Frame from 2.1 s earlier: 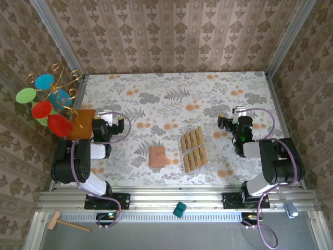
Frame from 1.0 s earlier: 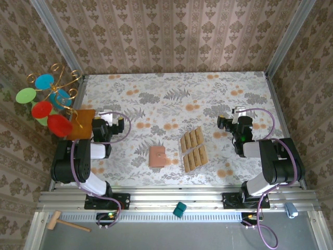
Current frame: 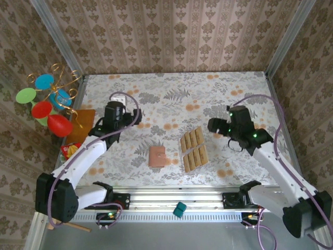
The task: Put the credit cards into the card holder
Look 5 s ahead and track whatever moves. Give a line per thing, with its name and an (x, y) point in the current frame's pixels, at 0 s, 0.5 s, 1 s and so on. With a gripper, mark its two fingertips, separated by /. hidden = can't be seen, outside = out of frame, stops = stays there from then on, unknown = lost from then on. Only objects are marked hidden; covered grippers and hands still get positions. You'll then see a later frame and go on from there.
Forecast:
clear stand with gold cards: (194, 150) (194, 150) (194, 150) (194, 150) (193, 142) (192, 137) (191, 136) (191, 136) (190, 136) (194, 135) (201, 131)
gold credit card: (186, 164) (186, 164) (186, 164) (186, 164) (186, 155) (183, 150) (183, 149) (183, 149) hidden hidden hidden
robot's left gripper: (117, 112)/(136, 111) (125, 123)/(144, 123) (128, 123)/(146, 122) (128, 123)/(147, 122) (129, 123)/(147, 122) (129, 123)/(147, 122) (131, 124)/(148, 123) (125, 122)/(143, 120) (113, 120)/(130, 115) stops
robot's right gripper: (212, 122)/(228, 126) (208, 160)/(224, 160) (198, 172)/(215, 169) (192, 173)/(209, 171) (191, 162)/(206, 163) (188, 143)/(202, 146) (185, 139)/(203, 141) (188, 140)/(203, 141) (165, 147)/(171, 146) (172, 145)/(176, 145) (185, 141)/(190, 142)

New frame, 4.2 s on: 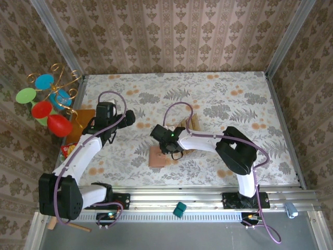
pink leather card holder: (157, 156) (157, 156) (157, 156) (157, 156) (157, 156) (157, 156) (156, 157) (157, 148) (160, 136) (160, 131) (160, 131)
clear stand with gold cards: (190, 136) (197, 133) (204, 130) (210, 128) stops
robot's left gripper: (113, 120)/(130, 115) (114, 120)/(131, 115) (115, 120)/(132, 115) (122, 129)/(138, 125) (135, 146)/(149, 140) (140, 146)/(154, 140) (140, 147)/(154, 141) (140, 144)/(154, 138) (142, 124)/(153, 118) (154, 120)/(161, 116) (158, 123)/(162, 120)
robot's right gripper: (167, 148)/(172, 147) (178, 144)/(182, 144) (189, 138)/(194, 139) (175, 138)/(185, 138) (168, 154)/(178, 155) (162, 154)/(170, 156) (161, 154)/(166, 156) (163, 150)/(163, 150) (170, 132)/(170, 132) (169, 130)/(169, 130) (168, 129)/(169, 129)

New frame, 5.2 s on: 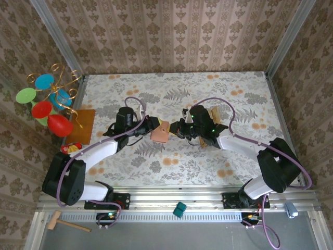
pink leather card holder: (160, 131) (159, 130) (158, 129) (159, 130) (159, 130) (159, 130) (159, 130) (160, 132) (161, 139) (155, 144) (155, 143)
robot's left gripper: (160, 122)/(161, 121) (158, 122)/(158, 122) (157, 120)/(158, 120) (157, 119)/(158, 119) (158, 120)/(158, 120) (158, 120)/(159, 120) (158, 120)/(159, 120) (156, 122)/(159, 121) (158, 131)/(163, 128) (148, 134)/(154, 130) (136, 137)/(146, 133)
robot's right gripper: (168, 130)/(169, 130) (170, 127)/(180, 129) (161, 131)/(173, 130) (159, 129)/(171, 128) (176, 130)/(186, 131) (173, 127)/(182, 129) (169, 128)/(174, 130) (172, 130)/(172, 130) (159, 132)/(159, 132) (159, 134)/(159, 134) (161, 133)/(162, 133)

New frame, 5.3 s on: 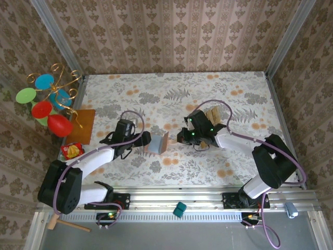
pink leather card holder: (156, 144) (163, 146) (163, 147) (162, 146) (162, 147) (162, 148) (162, 148) (163, 148) (164, 148) (162, 148) (161, 149)
robot's left gripper: (136, 138)/(148, 136) (143, 138)/(155, 137) (144, 139)/(153, 138) (150, 137)/(150, 137) (151, 137)/(151, 137) (150, 138)/(152, 138) (143, 141)/(152, 141) (138, 136)/(149, 136) (141, 139)/(148, 139) (136, 139)/(147, 138) (136, 144)/(145, 143)
robot's right gripper: (177, 140)/(177, 140) (182, 144)/(182, 144) (185, 146)/(185, 146) (182, 139)/(189, 141) (164, 140)/(168, 140) (166, 148)/(168, 148) (166, 147)/(168, 148) (166, 147)/(168, 148) (164, 144)/(166, 144) (155, 144)/(156, 144) (153, 146)/(154, 146)

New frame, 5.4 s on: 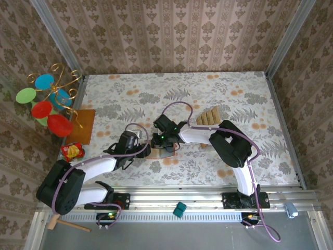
gold credit card: (202, 140) (202, 140) hidden hidden (202, 140) (202, 140) (202, 140) (202, 137) (200, 131) (182, 137) (167, 141)
robot's left gripper: (141, 148)/(149, 148) (141, 147)/(148, 148) (141, 147)/(148, 148) (141, 147)/(148, 148) (142, 146)/(151, 146) (142, 145)/(151, 146) (141, 145)/(151, 146) (142, 145)/(151, 146) (141, 143)/(150, 144) (139, 136)/(150, 137) (143, 141)/(155, 144)
robot's right gripper: (153, 146)/(154, 146) (155, 144)/(159, 144) (171, 148)/(174, 149) (171, 144)/(175, 144) (194, 132)/(201, 132) (200, 138)/(207, 137) (201, 138)/(205, 137) (202, 138)/(202, 138) (202, 132)/(202, 132) (183, 131)/(183, 131) (170, 141)/(170, 141)

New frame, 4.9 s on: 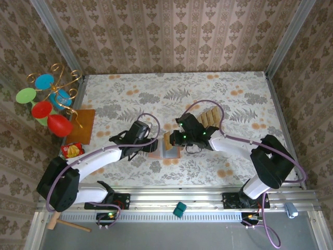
robot's left gripper: (143, 140)/(154, 143) (143, 145)/(155, 148) (142, 147)/(154, 150) (141, 148)/(152, 150) (141, 147)/(152, 150) (141, 148)/(152, 150) (141, 148)/(152, 150) (141, 148)/(152, 150) (139, 148)/(151, 150) (140, 144)/(154, 147) (144, 145)/(158, 149)

